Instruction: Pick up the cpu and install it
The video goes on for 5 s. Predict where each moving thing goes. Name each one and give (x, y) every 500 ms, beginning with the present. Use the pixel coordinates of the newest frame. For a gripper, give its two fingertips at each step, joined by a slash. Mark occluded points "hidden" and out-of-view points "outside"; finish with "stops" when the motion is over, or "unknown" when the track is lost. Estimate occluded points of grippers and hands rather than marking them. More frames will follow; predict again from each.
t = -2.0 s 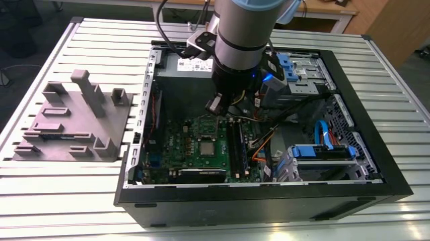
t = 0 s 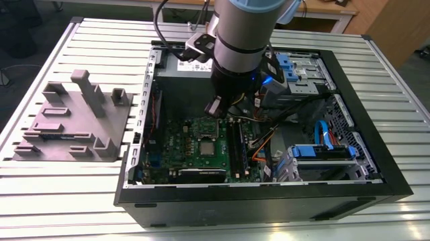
metal CPU socket retention bracket: (206, 127) (206, 128) (206, 129) (206, 129) (206, 130) (206, 130) (206, 131) (206, 133) (207, 143) (207, 149) (207, 149)
gripper: (223, 118)/(223, 118) (223, 120)/(223, 120) (223, 122)/(223, 122) (223, 123)/(223, 123) (223, 124)/(223, 124) (223, 125)/(223, 125) (223, 126)/(222, 126) (223, 127)/(222, 127) (222, 127)/(222, 127) (222, 129)/(222, 129) (221, 131)/(220, 131)

